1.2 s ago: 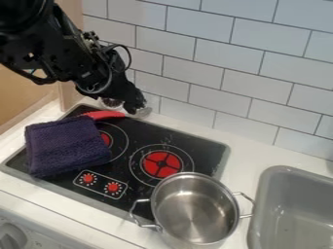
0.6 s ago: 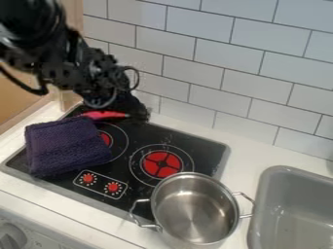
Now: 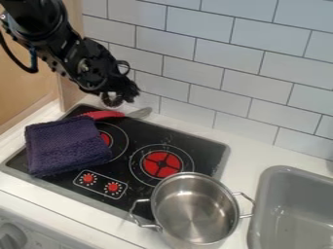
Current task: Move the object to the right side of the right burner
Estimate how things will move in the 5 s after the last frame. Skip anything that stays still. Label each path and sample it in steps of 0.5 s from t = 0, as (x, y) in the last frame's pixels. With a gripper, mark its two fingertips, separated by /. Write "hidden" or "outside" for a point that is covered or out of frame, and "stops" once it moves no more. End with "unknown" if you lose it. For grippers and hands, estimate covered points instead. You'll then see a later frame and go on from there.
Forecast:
round black and white scrub brush: (113, 97) (113, 97) (113, 97) (113, 97) (113, 96) (114, 95) (117, 95) (144, 112) (174, 136) (185, 155) (188, 159)
black robot gripper: (130, 100)/(137, 94) (133, 93)/(140, 84) (124, 97)/(132, 89) (112, 100)/(123, 93) (112, 99)/(122, 92) (110, 96)/(121, 90) (111, 96)/(124, 90) (137, 111)/(151, 106) (166, 134)/(182, 130) (177, 154)/(194, 151) (180, 156)/(197, 154)

